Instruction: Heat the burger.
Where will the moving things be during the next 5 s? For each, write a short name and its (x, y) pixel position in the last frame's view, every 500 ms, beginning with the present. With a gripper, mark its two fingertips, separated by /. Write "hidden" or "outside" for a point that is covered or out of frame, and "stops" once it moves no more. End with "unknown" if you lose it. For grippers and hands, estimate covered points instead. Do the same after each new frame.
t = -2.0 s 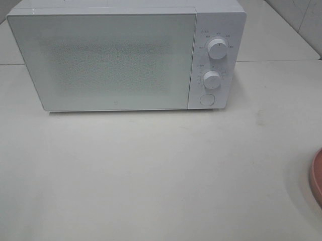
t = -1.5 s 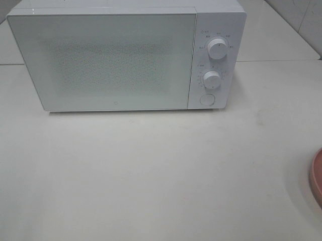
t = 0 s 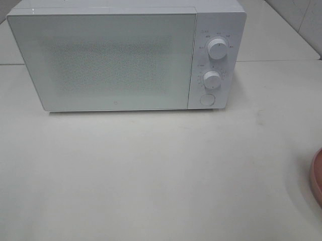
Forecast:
black robot gripper: outside (318, 55)/(321, 55) (304, 62)/(307, 62) (277, 82)/(280, 82) (247, 103)/(250, 103) (222, 115)/(226, 115) (220, 111)/(224, 111) (229, 107)/(232, 109) (234, 111)/(235, 114) (236, 113)/(236, 117) (231, 112)/(231, 116)

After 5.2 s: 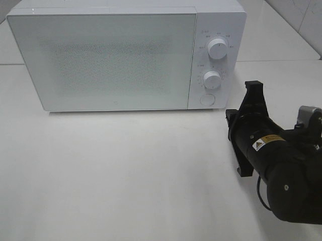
white microwave door: (109, 62) (109, 62) (109, 62) (109, 62) (109, 62) (108, 63) (108, 64) (97, 81) (82, 99) (76, 104) (76, 104)
black robot gripper: (228, 111)/(228, 115) (209, 109)/(209, 112) (207, 101)/(207, 104) (205, 101)/(205, 104) (206, 99)/(206, 103) (206, 98)/(206, 102) (205, 98)/(205, 101) (204, 97)/(204, 101) (204, 97)/(204, 101) (203, 98)/(203, 101) (203, 104)/(203, 108)

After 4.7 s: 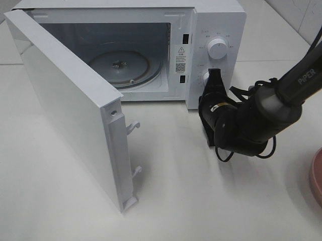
black robot gripper: (203, 98)/(203, 101) (203, 109)/(204, 113) (204, 125)/(206, 128) (234, 145)/(236, 149) (263, 166)/(268, 170) (271, 175)/(277, 178) (289, 180)/(307, 174) (299, 186)/(320, 175) (297, 194)/(321, 183) (292, 203)/(321, 191) (299, 204)/(318, 197)

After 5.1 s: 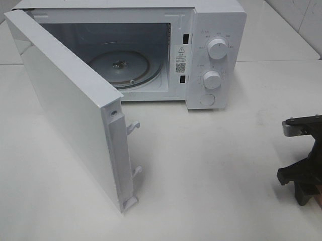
pink plate: (320, 178) hidden hidden hidden hidden hidden hidden (320, 133) (313, 131) (285, 122) (250, 118)
burger: hidden hidden hidden hidden hidden hidden hidden hidden (318, 107) (283, 99) (240, 93)
black robot gripper: (301, 204)/(317, 197) (315, 203)/(320, 199) (319, 202)/(321, 198) (321, 197)/(321, 193) (321, 189)/(321, 184) (321, 182)/(321, 176) (321, 176)/(321, 169) (321, 171)/(321, 163) (318, 165)/(319, 157) (296, 155)/(297, 147) (274, 149)/(274, 141)

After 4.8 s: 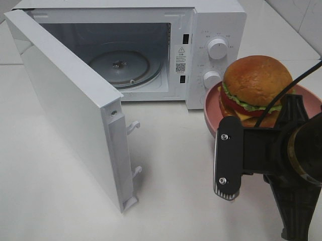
pink plate: (264, 118) (230, 119) (219, 122) (208, 123) (197, 115) (186, 107) (171, 101) (157, 94) (145, 87) (134, 81) (124, 73)
burger: (256, 92) (215, 93) (204, 98) (192, 101) (181, 95) (170, 89) (155, 83) (141, 77) (129, 71) (118, 66) (109, 59)
black robot gripper: (283, 150)/(284, 143) (261, 147)/(260, 140) (253, 144)/(253, 137) (245, 140)/(245, 133) (237, 131)/(236, 124) (228, 122)/(228, 115) (213, 114)/(212, 107) (194, 105)/(194, 99) (179, 97)/(178, 90) (164, 89)/(163, 83) (149, 81)/(149, 75)

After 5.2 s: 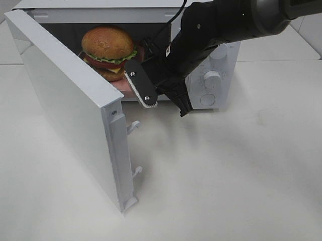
pink plate: (122, 69) (124, 66) (125, 62) (123, 61) (123, 63) stops
burger: (109, 53) (112, 51) (115, 48) (113, 47) stops
black robot gripper: (144, 76)/(143, 71) (141, 74)/(141, 69) (138, 72)/(138, 67) (135, 70)/(134, 65) (140, 87)/(134, 56) (150, 99)/(145, 54) (161, 108)/(157, 53) (172, 111)/(169, 52) (183, 111)/(185, 56) (198, 108)/(216, 73) (236, 129)/(249, 101)

